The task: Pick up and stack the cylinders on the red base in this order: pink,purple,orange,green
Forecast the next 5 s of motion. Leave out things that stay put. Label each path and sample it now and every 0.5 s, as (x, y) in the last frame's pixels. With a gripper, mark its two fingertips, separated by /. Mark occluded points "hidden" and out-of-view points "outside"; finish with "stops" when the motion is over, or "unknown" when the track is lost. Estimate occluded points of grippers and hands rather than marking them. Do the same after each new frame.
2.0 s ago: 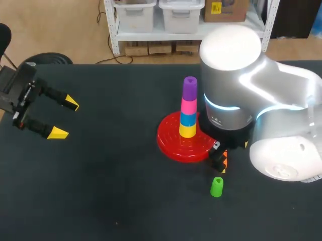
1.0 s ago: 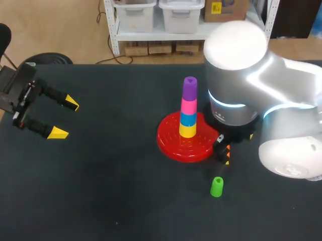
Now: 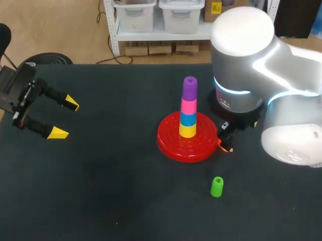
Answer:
orange cylinder: (224, 142) (225, 140) (225, 138) (225, 137) (225, 137) (225, 137) (225, 137) (226, 137) stops
robot's right gripper: (231, 147)/(251, 126) (229, 140)/(250, 119) (229, 136)/(249, 115) (226, 133)/(247, 111) (223, 136)/(244, 116) (220, 136)/(239, 118) (219, 137)/(238, 120) (219, 135)/(234, 122) (224, 130)/(225, 128) (219, 131)/(225, 125) (217, 138)/(235, 121)

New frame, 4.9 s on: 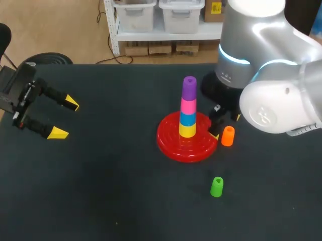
orange cylinder: (228, 136) (228, 136) (228, 136) (228, 136) (228, 137) (228, 134) (226, 116) (216, 81) (207, 63) (198, 62) (192, 61)
robot's right gripper: (216, 135)/(233, 120) (218, 140)/(237, 124) (218, 143)/(238, 127) (219, 143)/(239, 127) (225, 140)/(234, 133) (226, 139)/(233, 133) (229, 120)/(237, 114) (223, 82)/(231, 75) (209, 64)/(216, 58) (197, 62)/(204, 56) (193, 64)/(200, 58)

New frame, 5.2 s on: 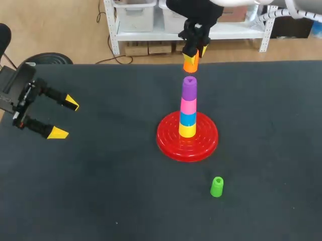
orange cylinder: (191, 60) (189, 69) (191, 72) (193, 75) (194, 74) (193, 73) (192, 74) stops
robot's right gripper: (191, 62)/(198, 56) (189, 70)/(196, 64) (191, 71)/(197, 65) (194, 78)/(201, 72) (195, 75)/(202, 69) (191, 73)/(198, 67) (193, 75)/(200, 69) (190, 78)/(196, 71) (185, 77)/(193, 69) (186, 79)/(206, 60) (202, 115)/(224, 93)

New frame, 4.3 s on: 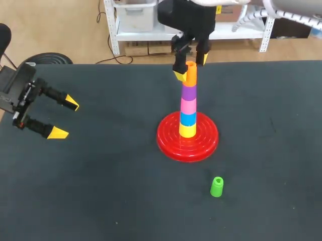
robot's right gripper: (184, 79)/(200, 64) (195, 94)/(216, 73) (209, 137)/(230, 114) (208, 160)/(227, 138) (210, 182)/(228, 159) (208, 190)/(225, 167) (205, 194)/(224, 172) (207, 195)/(226, 173) (208, 197)/(228, 175) (208, 198)/(228, 176) (217, 191)/(223, 184)

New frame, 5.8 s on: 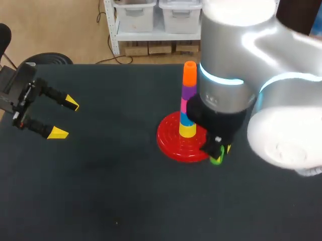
green cylinder: (217, 154) (208, 103) (199, 60) (193, 51) (192, 51) (191, 52) (191, 52) (191, 53) stops
robot's right gripper: (217, 161)/(223, 154) (215, 100)/(222, 92) (200, 63)/(206, 55) (196, 53)/(202, 47) (193, 55)/(199, 48) (192, 56)/(198, 51) (192, 54)/(198, 48) (192, 59)/(198, 54) stops

